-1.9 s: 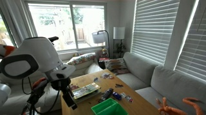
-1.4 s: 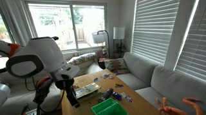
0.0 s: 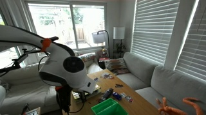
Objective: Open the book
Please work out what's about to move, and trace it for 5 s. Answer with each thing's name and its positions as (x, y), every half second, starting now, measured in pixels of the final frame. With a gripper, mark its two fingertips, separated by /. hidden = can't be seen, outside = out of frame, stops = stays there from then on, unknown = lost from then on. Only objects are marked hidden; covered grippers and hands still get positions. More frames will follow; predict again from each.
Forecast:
paperback book: (87, 92) (87, 91) (86, 90) (86, 88) (85, 86) (85, 85) (85, 84) (85, 84) (85, 84) (85, 85) (85, 86)
gripper: (83, 100)/(79, 88) (84, 98)/(80, 86) (82, 95)/(79, 84) (80, 89)/(76, 79) (80, 85)/(75, 76) (82, 80)/(76, 72) (84, 77)/(78, 69) (82, 76)/(77, 68) (86, 77)/(81, 70) (88, 76)/(83, 68) (88, 78)/(83, 70)

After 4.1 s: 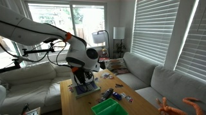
gripper: (87, 78)/(82, 70) (87, 75)/(82, 68) (88, 79)/(84, 71) (89, 81)/(84, 74) (90, 82)/(83, 76) (90, 82)/(83, 78) (90, 82)/(83, 79) (90, 82)/(83, 79) (90, 82)/(83, 79) (91, 80)/(84, 78) (91, 77)/(85, 75)

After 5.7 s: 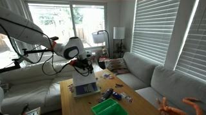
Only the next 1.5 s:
gripper: (92, 73)/(85, 70) (92, 67)/(86, 65) (93, 62)/(87, 58) (90, 63)/(86, 59)

